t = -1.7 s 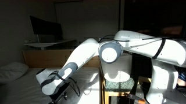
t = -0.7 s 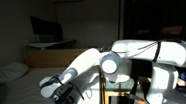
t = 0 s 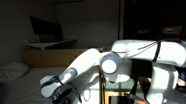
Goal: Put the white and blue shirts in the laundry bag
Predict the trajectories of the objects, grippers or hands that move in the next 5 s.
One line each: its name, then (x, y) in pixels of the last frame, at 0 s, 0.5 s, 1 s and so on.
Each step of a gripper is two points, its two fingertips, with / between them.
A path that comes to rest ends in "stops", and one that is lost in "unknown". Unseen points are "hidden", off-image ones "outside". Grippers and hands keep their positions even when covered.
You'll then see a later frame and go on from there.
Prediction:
gripper: outside outside outside (61, 84)/(50, 87) (64, 75)/(53, 78) (66, 75)/(56, 78) (64, 77)/(53, 81) outside outside outside outside

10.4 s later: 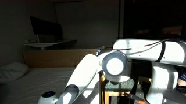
blue shirt: hidden hidden hidden hidden hidden hidden hidden hidden (32, 93) (30, 94) (37, 79)
gripper: outside outside outside outside outside outside outside outside (28, 90)/(27, 91) (25, 93)/(24, 94) (34, 75)/(33, 75)

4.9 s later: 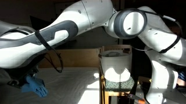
blue shirt: (34, 86) (46, 60) (65, 42) (79, 32) (83, 35) (86, 37) (93, 39) (102, 40) (110, 41) (113, 41) (115, 43)
gripper: (31, 82)/(30, 83) (43, 57)/(42, 57) (63, 38)/(63, 38) (76, 31)/(75, 31) (75, 33)/(75, 34) (83, 37)/(83, 37) (91, 39)/(90, 39) (101, 40)/(101, 40) (109, 39)/(109, 39) (113, 40)/(113, 40) (114, 39)/(113, 40)

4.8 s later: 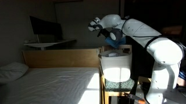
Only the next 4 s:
blue shirt: (115, 41) (115, 46) (115, 52) (115, 56) stops
gripper: (114, 40)/(114, 40) (114, 38)/(112, 40) (110, 37)/(106, 41) (102, 39)/(96, 42) (93, 41)/(87, 44) (82, 48)/(75, 49) (69, 58)/(59, 59) (63, 68)/(52, 72) (65, 71)/(55, 75)

